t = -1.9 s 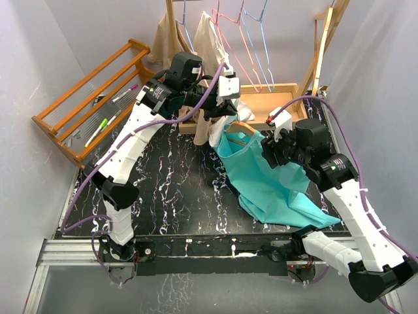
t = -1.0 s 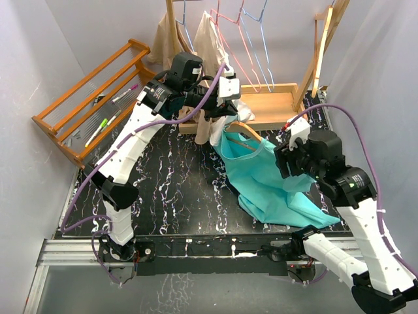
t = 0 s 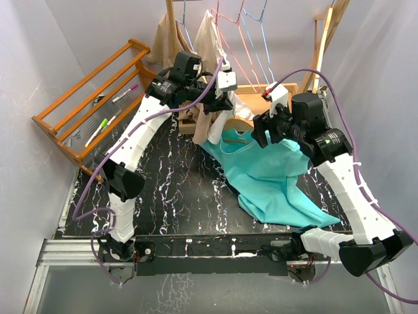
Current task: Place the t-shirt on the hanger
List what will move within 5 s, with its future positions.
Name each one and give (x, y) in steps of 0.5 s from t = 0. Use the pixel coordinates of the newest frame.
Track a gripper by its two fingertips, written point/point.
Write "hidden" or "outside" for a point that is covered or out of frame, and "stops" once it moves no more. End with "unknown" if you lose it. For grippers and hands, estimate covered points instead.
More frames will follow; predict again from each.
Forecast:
teal t-shirt: (268, 179) (266, 181) (264, 183) (264, 183) (264, 184) (264, 184) (264, 183) (265, 185) (246, 175) (230, 151) (225, 119)
wooden hanger with metal hook: (240, 130) (236, 135) (232, 141) (231, 141) (232, 143) (233, 144) (234, 145) (236, 151) (232, 139) (229, 109) (229, 74)
robot's left gripper: (233, 108)/(233, 109) (232, 114)/(232, 115) (224, 119)/(224, 121) (225, 118)/(225, 119) (229, 122)/(229, 123) (230, 123)/(230, 124) (234, 108)/(233, 128) (213, 73)/(226, 95) (151, 30)/(177, 42) (134, 48)/(159, 56) (135, 70)/(157, 90)
robot's right gripper: (251, 134)/(267, 123) (256, 142)/(271, 130) (248, 144)/(258, 128) (241, 149)/(248, 134) (235, 141)/(241, 128) (233, 138)/(234, 135) (236, 146)/(236, 143) (239, 145)/(240, 142) (237, 150)/(237, 146) (237, 102)/(239, 98) (241, 69)/(243, 66)

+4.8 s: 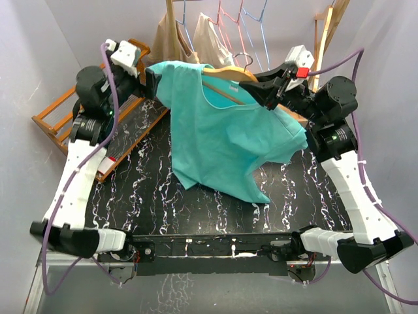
teal t-shirt: (225, 129) (226, 115) (229, 110) (229, 110) (229, 112) (230, 114) (230, 117) (233, 119) stops
wooden hanger with metal hook: (229, 84) (230, 68) (232, 58) (234, 59) (235, 63) (235, 65) (236, 68) (237, 72) (238, 75) stops
robot's left gripper: (139, 62)/(161, 74) (142, 67)/(162, 93) (237, 133)/(243, 157) (255, 144)/(261, 163) (265, 159)/(266, 171) (282, 153)/(283, 161) (279, 141)/(279, 142) (291, 173)/(291, 174) (304, 172)/(302, 179) (298, 178)/(295, 185) (304, 170)/(300, 178)
robot's right gripper: (240, 80)/(243, 77) (240, 64)/(242, 61) (242, 53)/(245, 51) (244, 54)/(247, 52) (245, 59)/(248, 57) (248, 60)/(251, 58) (247, 64)/(250, 62) (246, 67)/(249, 65) stops

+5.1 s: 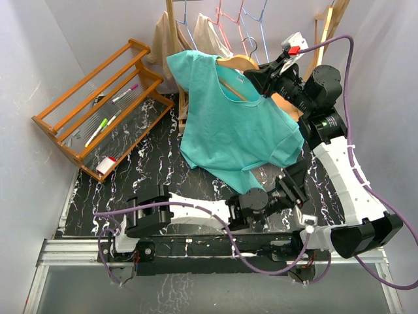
teal t-shirt: (234, 121) (232, 120) (231, 120) (231, 120) (232, 122) (233, 122) (234, 124) (240, 130) (248, 140) (263, 153) (284, 165)
wooden hanger with metal hook: (236, 76) (236, 77) (236, 78) (236, 78) (237, 79) (238, 80) (240, 83) (248, 92) (258, 106) (276, 121) (310, 130)
robot's left gripper: (307, 160)/(303, 168) (297, 146)/(295, 155) (294, 148)/(295, 156) (287, 143)/(287, 144) (300, 160)/(300, 161) (306, 166)/(305, 178) (259, 143)/(265, 158) (199, 112)/(211, 128) (161, 81)/(181, 94) (155, 75)/(175, 86) (152, 74)/(172, 84)
robot's right gripper: (245, 70)/(248, 68) (245, 73)/(247, 71) (245, 73)/(248, 70) (245, 73)/(248, 71) (245, 74)/(248, 72) (246, 75)/(249, 72) (248, 77)/(251, 74) (252, 99)/(255, 96) (264, 103)/(266, 101) (286, 120)/(290, 117) (320, 131)/(325, 129)

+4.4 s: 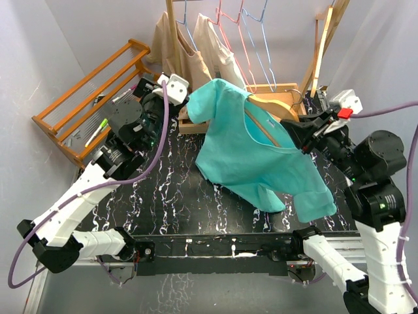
teal t-shirt: (259, 152) (281, 163) (298, 167) (302, 163) (306, 159) (314, 160) (315, 162) (307, 158) (288, 142) (286, 126) (283, 112)
wooden hanger with metal hook: (270, 119) (305, 129) (331, 134) (336, 126) (341, 117) (350, 118) (352, 119) (333, 106) (292, 85) (292, 66) (290, 51)
robot's left gripper: (154, 74)/(175, 86) (153, 74)/(173, 85) (152, 73)/(172, 84) (152, 76)/(172, 86) (152, 76)/(172, 87) (154, 78)/(173, 88) (154, 79)/(174, 89) (155, 81)/(174, 91) (154, 81)/(174, 91) (153, 81)/(173, 91) (156, 83)/(176, 92)
robot's right gripper: (282, 117)/(285, 115) (316, 128)/(320, 126) (345, 134)/(350, 134) (342, 121)/(346, 120) (349, 112)/(355, 112) (355, 115)/(361, 115) (361, 117)/(366, 117) (336, 104)/(341, 104) (291, 81)/(295, 80) (301, 60)/(305, 60) (292, 43)/(295, 43)

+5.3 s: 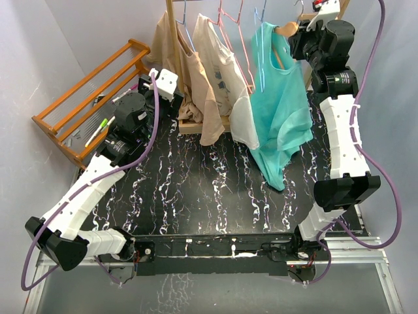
teal t-shirt: (281, 105) (276, 94) (276, 91) (279, 83) (280, 84) (278, 83) (278, 83) (277, 84) (277, 87) (280, 91) (280, 91)
wooden hanger with metal hook: (286, 44) (283, 37) (283, 35) (289, 25) (289, 24) (289, 24) (289, 26) (288, 27) (289, 30) (292, 33) (293, 34)
robot's left gripper: (157, 83)/(177, 93) (160, 85)/(179, 95) (161, 89)/(180, 98) (162, 92)/(181, 102) (163, 93)/(181, 103) (164, 94)/(182, 104) (165, 96)/(183, 106) (166, 99)/(183, 109) (166, 100)/(184, 109) (166, 101)/(184, 111) (159, 103)/(179, 114)
robot's right gripper: (291, 37)/(295, 37) (288, 29)/(291, 29) (289, 27)/(293, 26) (297, 11)/(301, 11) (297, 11)/(301, 11) (296, 12)/(299, 12) (296, 13)/(299, 13) (293, 18)/(296, 18) (293, 22)/(298, 22) (282, 30)/(310, 28) (299, 47)/(331, 47)

